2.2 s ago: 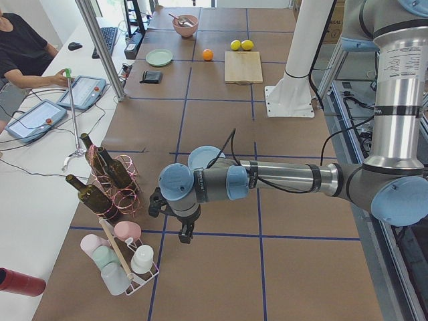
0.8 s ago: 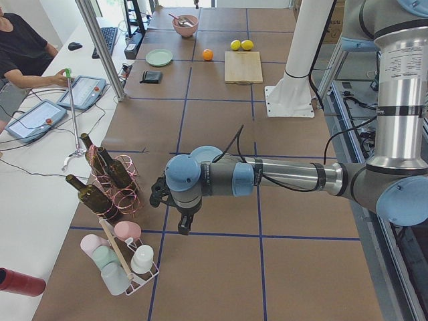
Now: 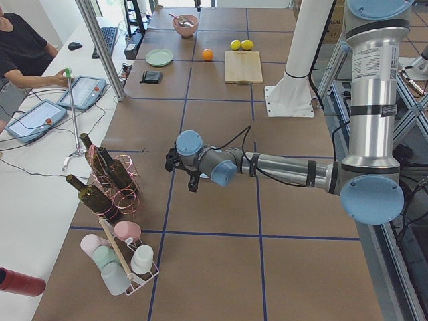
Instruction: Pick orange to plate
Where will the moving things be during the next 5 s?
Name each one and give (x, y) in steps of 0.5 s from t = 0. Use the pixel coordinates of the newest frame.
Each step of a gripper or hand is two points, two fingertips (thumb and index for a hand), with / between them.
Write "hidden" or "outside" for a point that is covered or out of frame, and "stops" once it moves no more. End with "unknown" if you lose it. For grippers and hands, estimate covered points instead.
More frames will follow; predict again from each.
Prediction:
light blue plate: (207, 162) (207, 162) (207, 162) (207, 162) (206, 149) (204, 113) (212, 96) (215, 95) stops
robot's left gripper: (196, 187)/(201, 168) (204, 180)/(205, 163) (204, 180)/(205, 167) (205, 180)/(206, 171) (205, 172)/(206, 172) (201, 130)/(201, 130) (214, 105)/(214, 105) (217, 106)/(217, 105) (217, 108)/(217, 107) (218, 109)/(217, 105) (213, 105)/(213, 91)
robot's right gripper: (200, 12)/(198, 9) (200, 13)/(198, 9) (201, 13)/(198, 9) (201, 13)/(198, 9) (201, 13)/(198, 9) (201, 13)/(198, 9) (201, 13)/(198, 9) (201, 13)/(198, 9) (201, 13)/(198, 9) (201, 14)/(198, 10) (199, 24)/(197, 19)

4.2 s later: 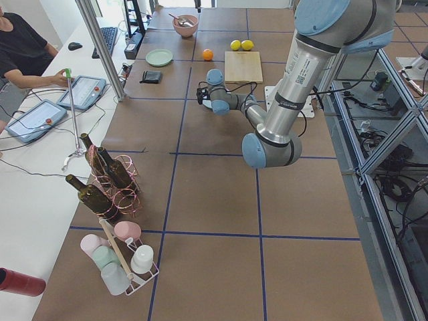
human hand on the left: (66, 70)/(72, 79) (66, 70)/(72, 79) (66, 70)/(72, 79) (66, 70)/(72, 79) (66, 70)/(72, 79) (64, 70)/(70, 80) (60, 63)/(66, 73) (51, 45)/(58, 53) (25, 30)/(28, 30) (5, 19)/(6, 14) (4, 19)/(5, 15)
robot's left gripper: (218, 109)/(218, 108) (216, 108)/(215, 98) (212, 106)/(212, 91) (209, 107)/(208, 92) (208, 109)/(207, 94) (208, 108)/(208, 93) (209, 109)/(208, 93) (209, 109)/(208, 94) (208, 107)/(208, 91) (200, 106)/(202, 89) (193, 125)/(198, 109)
robot's right gripper: (201, 13)/(198, 9) (200, 16)/(198, 12) (199, 31)/(199, 27) (210, 54)/(210, 48) (212, 58)/(212, 51) (209, 55)/(210, 48) (209, 57)/(210, 50) (209, 60)/(210, 52) (209, 60)/(209, 54) (206, 69)/(208, 64) (213, 87)/(215, 82)

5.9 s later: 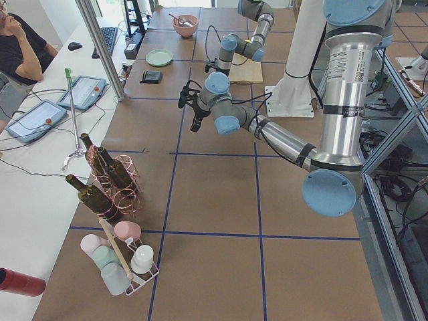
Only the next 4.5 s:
human hand on the left: (5, 20)/(7, 15) (6, 20)/(8, 16) (7, 21)/(9, 16) (8, 21)/(10, 16) (9, 21)/(11, 16) (11, 21)/(12, 17) (10, 20)/(11, 16) (11, 20)/(12, 15) (31, 42)/(34, 41) (58, 72)/(63, 77)
robot's left gripper: (192, 129)/(198, 112) (193, 130)/(198, 113) (193, 136)/(199, 120) (183, 171)/(195, 156) (169, 212)/(183, 193) (188, 218)/(195, 194) (192, 217)/(199, 193) (189, 222)/(196, 198) (192, 230)/(198, 205) (195, 231)/(201, 207)
robot's right gripper: (217, 98)/(218, 93) (214, 97)/(217, 90) (213, 69)/(216, 64) (207, 34)/(209, 29) (206, 11)/(205, 5) (209, 4)/outside stops

